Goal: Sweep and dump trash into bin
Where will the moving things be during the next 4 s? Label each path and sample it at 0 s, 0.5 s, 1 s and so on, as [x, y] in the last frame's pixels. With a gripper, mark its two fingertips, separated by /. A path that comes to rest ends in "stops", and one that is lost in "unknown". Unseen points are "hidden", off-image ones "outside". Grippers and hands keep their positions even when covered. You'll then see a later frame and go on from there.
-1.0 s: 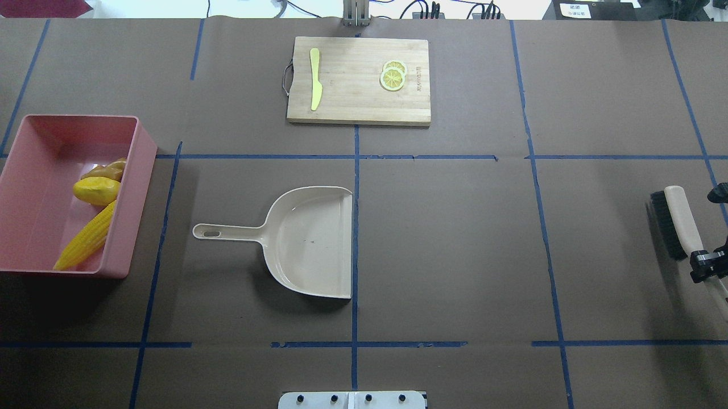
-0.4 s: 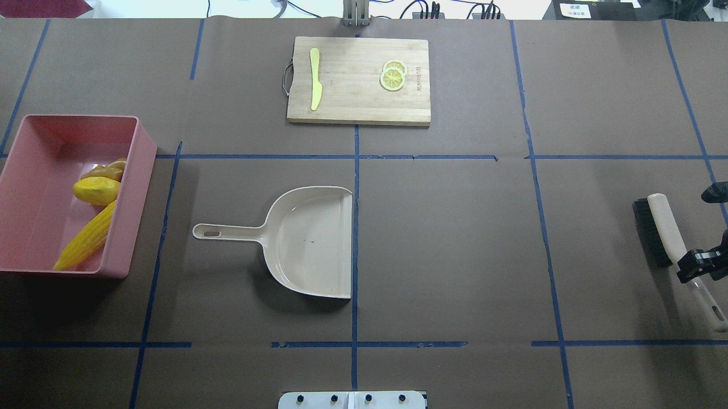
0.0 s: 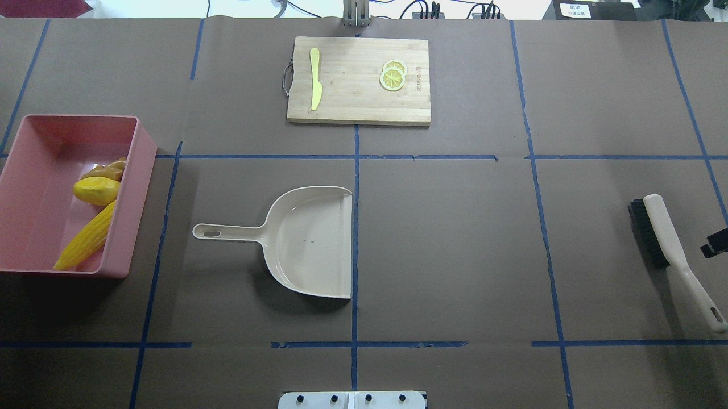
robot's right gripper: [707, 252]/outside outside outside outside outside outside stops

